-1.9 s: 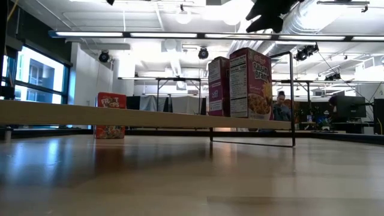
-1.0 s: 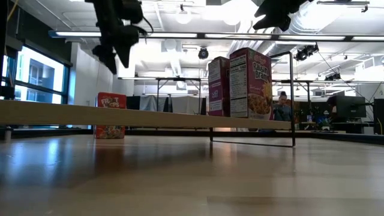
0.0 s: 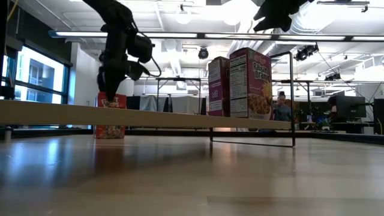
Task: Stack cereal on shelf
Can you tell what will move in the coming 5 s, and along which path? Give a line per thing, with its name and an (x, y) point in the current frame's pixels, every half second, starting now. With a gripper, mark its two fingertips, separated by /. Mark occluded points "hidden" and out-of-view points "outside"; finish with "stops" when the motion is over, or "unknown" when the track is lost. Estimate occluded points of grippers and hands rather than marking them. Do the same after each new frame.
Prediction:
red Froot Loops box: (110, 115) (110, 115) (111, 115) (122, 93) (141, 46) (176, 31) (205, 46) (207, 56) (208, 65) (209, 70) (208, 72)
robot's left gripper: (105, 102)/(110, 100) (104, 111)/(109, 110) (107, 112)/(110, 112) (114, 96)/(118, 95) (139, 49)/(142, 42) (171, 21)/(180, 5) (193, 57)/(206, 48) (193, 59)/(205, 50) (195, 69)/(210, 61) (193, 72)/(210, 63) (192, 71)/(214, 60)

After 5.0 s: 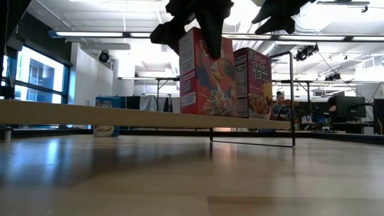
robot's left gripper: (192, 71)/(214, 60) (196, 26)/(213, 5) outside outside outside outside outside stops
robot's right gripper: (252, 23)/(255, 33) (251, 22)/(255, 32) outside/(257, 8) outside outside outside outside outside outside outside outside

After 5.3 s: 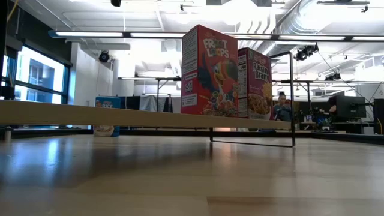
red Froot Loops box: hidden hidden hidden hidden hidden hidden (179, 4) (193, 32) (199, 52) (201, 57) (202, 59)
robot's right gripper: outside outside outside outside outside outside outside (201, 36)/(197, 40) (209, 45)/(202, 49) (211, 51)/(204, 55) (212, 50)/(203, 54)

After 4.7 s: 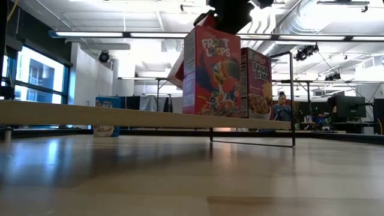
red Froot Loops box: (202, 57) (202, 64) (203, 81) stops
robot's right gripper: (212, 51)/(204, 54) (213, 61)/(203, 66) (208, 59)/(198, 64) (207, 53)/(196, 60) (209, 9)/(199, 24) outside outside (262, 29)/(262, 29) (237, 58)/(237, 58) (237, 66)/(237, 66) (292, 1)/(292, 1)

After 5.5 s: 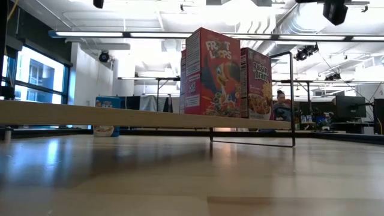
blue Rice Krispies box: (107, 116) (107, 116) (107, 116) (107, 116) (107, 116) (107, 116) (107, 116) (114, 105) (129, 69) (129, 33) (139, 9)
robot's left gripper: outside (122, 27)/(133, 14) (102, 77)/(116, 74) (105, 98)/(117, 97) (100, 105)/(110, 105) (102, 110)/(111, 110) (103, 110)/(109, 110) (106, 103)/(110, 102) (128, 67)/(131, 63) (117, 31)/(119, 21) (115, 1)/outside
robot's right gripper: outside (283, 2)/(283, 2) (273, 19)/(273, 19) (274, 28)/(274, 28) (274, 29)/(274, 29) (274, 29)/(274, 29) (274, 30)/(274, 30) (274, 30)/(274, 30) (274, 30)/(274, 30) (274, 30)/(274, 30) (276, 32)/(276, 32)

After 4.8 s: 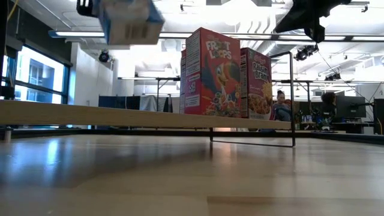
blue Rice Krispies box: (127, 13) (156, 4) (157, 35) (157, 51) (160, 54) (164, 58) stops
robot's left gripper: (116, 10)/outside outside (144, 36)/(153, 25) (147, 47)/(157, 38) (146, 51)/(160, 40) (148, 51)/(167, 36) (149, 12)/outside outside outside outside outside
robot's right gripper: (275, 31)/(275, 31) (277, 39)/(277, 39) (277, 41)/(277, 42) (277, 42)/(277, 42) (277, 43)/(277, 43) (277, 43)/(277, 43) (278, 43)/(278, 43) (272, 35)/(272, 35) outside outside outside

